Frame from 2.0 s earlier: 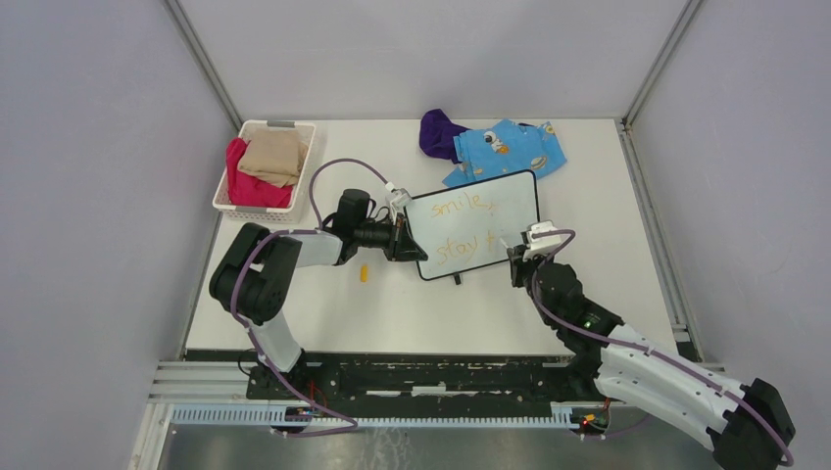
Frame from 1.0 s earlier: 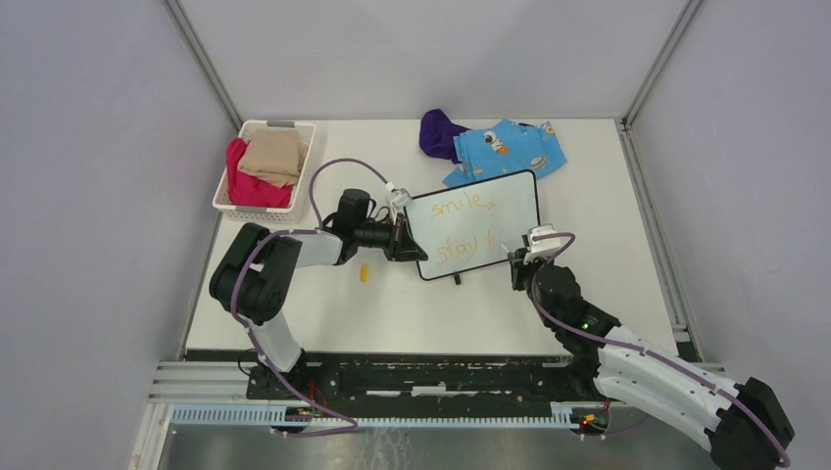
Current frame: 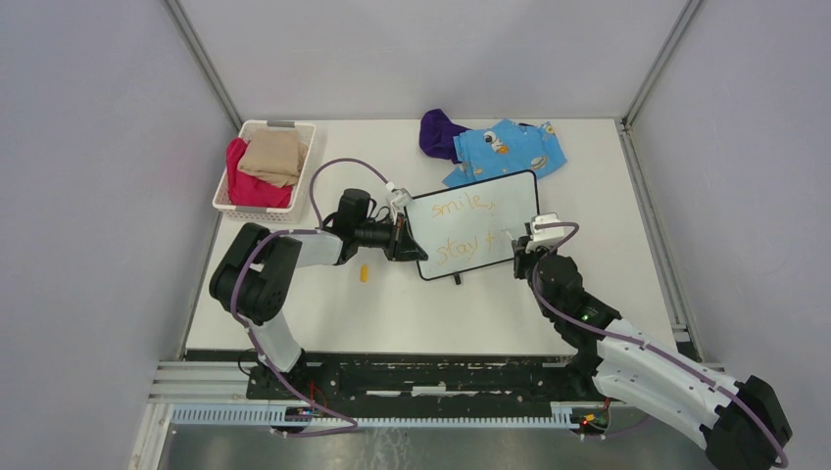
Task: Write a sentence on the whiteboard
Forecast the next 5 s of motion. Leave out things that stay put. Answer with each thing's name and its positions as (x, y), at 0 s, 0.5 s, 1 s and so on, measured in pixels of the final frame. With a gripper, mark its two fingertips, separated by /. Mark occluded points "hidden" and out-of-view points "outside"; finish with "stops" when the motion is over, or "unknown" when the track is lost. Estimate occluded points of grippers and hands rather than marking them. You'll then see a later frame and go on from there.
white marker pen: (515, 243) (515, 248) (515, 249) (515, 243) (519, 240) (521, 235) (523, 231) (525, 228) (526, 228) (527, 237) (528, 241)
robot's right gripper: (515, 240)/(519, 240) (515, 250)/(518, 249) (514, 249)/(518, 248) (515, 241)/(519, 241) (518, 241)/(522, 241) (520, 248)/(524, 248) (524, 228)/(528, 228) (527, 225)/(530, 224) (527, 226)/(530, 225) (527, 236)/(531, 236) (527, 242)/(531, 241)

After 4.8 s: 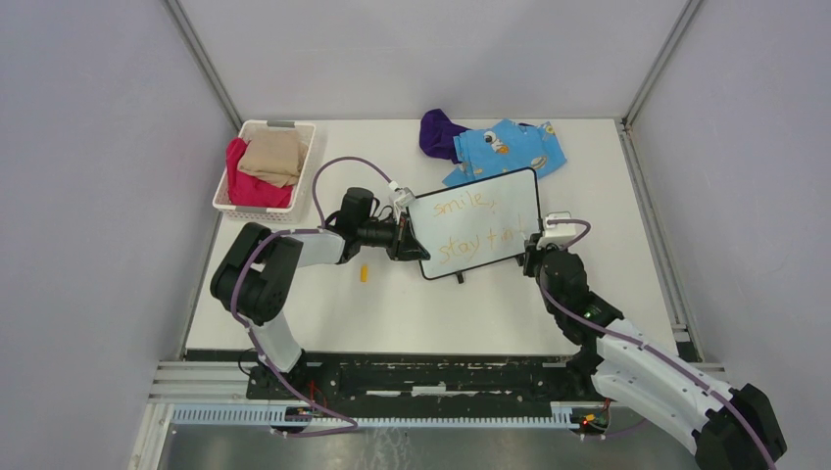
white marker pen: (528, 241) (527, 240) (526, 235) (523, 244) (528, 247) (526, 237) (526, 239) (518, 241) stops
robot's right gripper: (527, 241)/(531, 241) (526, 240)/(530, 240) (524, 236)/(527, 235) (523, 244)/(526, 243) (529, 249)/(532, 249) (529, 239)/(532, 239) (528, 236)/(532, 236) (517, 239)/(520, 239) stops

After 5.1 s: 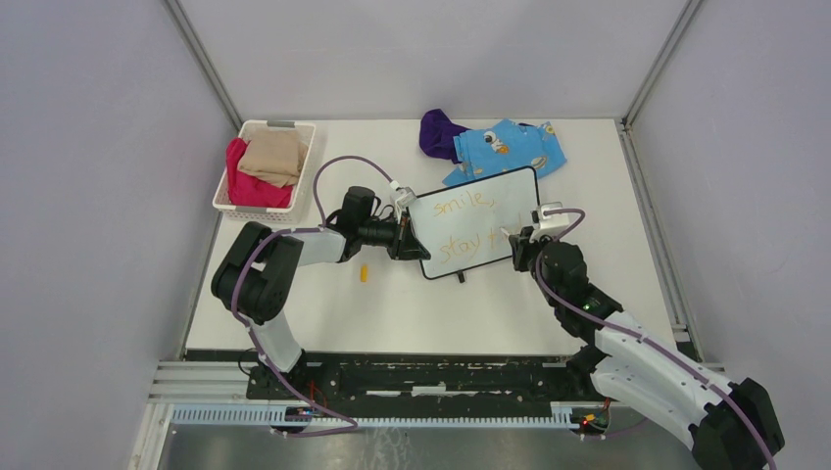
white marker pen: (513, 239) (517, 240) (533, 237) (544, 258) (544, 253) (536, 250) (536, 247) (541, 250) stops
robot's right gripper: (513, 236)/(516, 235) (515, 238)/(518, 237) (539, 231)/(542, 231) (544, 257)/(547, 257) (544, 250)/(547, 251) (535, 249)/(538, 249) (536, 244)/(540, 244) (539, 250)/(542, 250) stops

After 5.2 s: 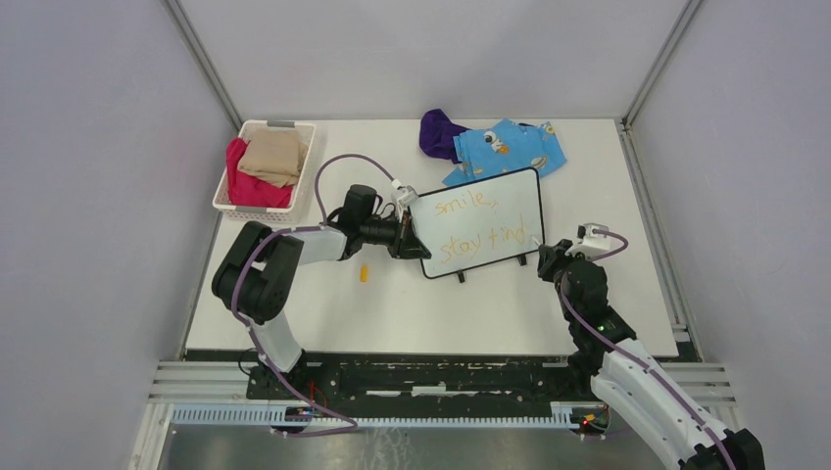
white marker pen: (543, 248) (543, 248) (545, 242) (547, 235) (538, 232) (529, 230) (518, 233) (504, 241) (500, 252) stops
robot's left gripper: (430, 255)/(430, 255) (430, 255)/(430, 255) (430, 255)/(430, 255) (430, 255)/(430, 255) (418, 247)/(429, 254) (405, 246)/(422, 256) (351, 207)/(384, 212) (322, 218)/(358, 213) (345, 250)/(374, 248) (352, 261)/(371, 260) (354, 268)/(369, 268)
robot's right gripper: (543, 246)/(546, 246) (543, 247)/(546, 247) (544, 248)/(547, 249) (548, 231)/(551, 232) (539, 232)/(542, 232) (527, 229)/(530, 228) (514, 228)/(517, 226) (485, 231)/(488, 228) (498, 251)/(501, 249) stops

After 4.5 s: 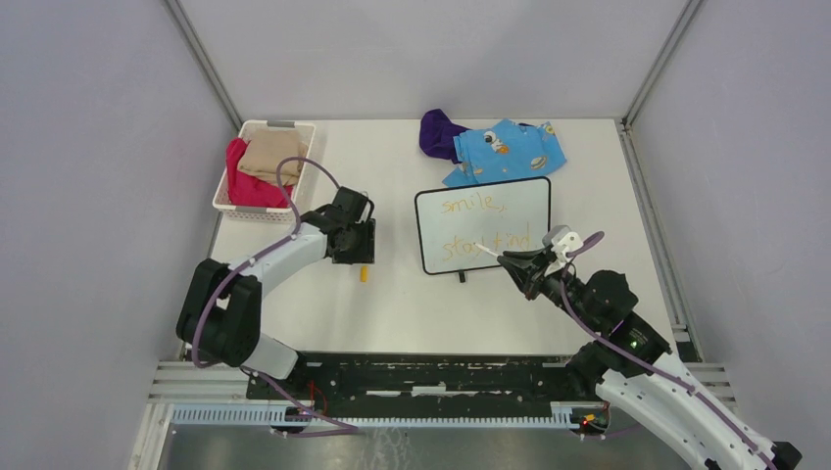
white marker pen: (501, 257) (503, 256) (505, 255) (508, 253) (511, 253) (513, 252) (513, 243) (515, 200) (512, 142) (514, 167) (515, 191)
yellow marker cap: (364, 273) (364, 273) (363, 273) (362, 273) (362, 273) (360, 274) hidden hidden (358, 135) (376, 114) (391, 95)
robot's left gripper: (353, 261)/(371, 261) (354, 268)/(369, 268) (358, 269)/(364, 269) (356, 268)/(368, 267) (357, 269)/(365, 269) (357, 270)/(361, 270) (339, 210)/(343, 209) (370, 163)/(372, 162) (354, 125)/(356, 126) (369, 113)/(370, 113) (389, 85)/(389, 85)
robot's right gripper: (499, 256)/(501, 253) (498, 256)/(500, 254) (503, 253)/(506, 251) (505, 251)/(507, 249) (510, 251)/(513, 249) (511, 251)/(514, 248) (511, 241)/(514, 239) (513, 202)/(516, 199) (508, 134)/(512, 131) (483, 175)/(488, 174) (514, 187)/(518, 184)

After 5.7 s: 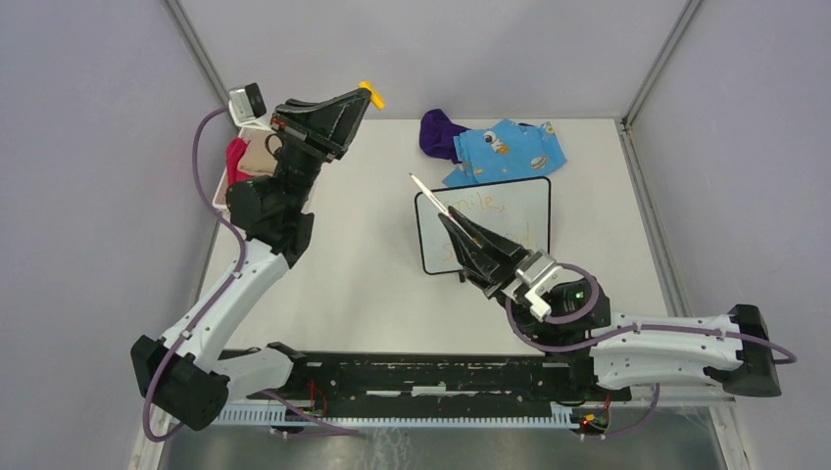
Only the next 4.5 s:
white marker pen: (447, 214) (456, 200) (453, 194) stops
yellow marker cap: (373, 95) (371, 97) (402, 115) (404, 121) (407, 126) (409, 128) stops
robot's left gripper: (369, 86)/(368, 87) (368, 89)/(366, 90) (399, 107)/(397, 107) (400, 112)/(398, 112) (404, 116)/(403, 116) (407, 119)/(406, 119) stops
robot's right gripper: (443, 211)/(447, 207) (452, 198)/(457, 195) (450, 192)/(455, 189) stops

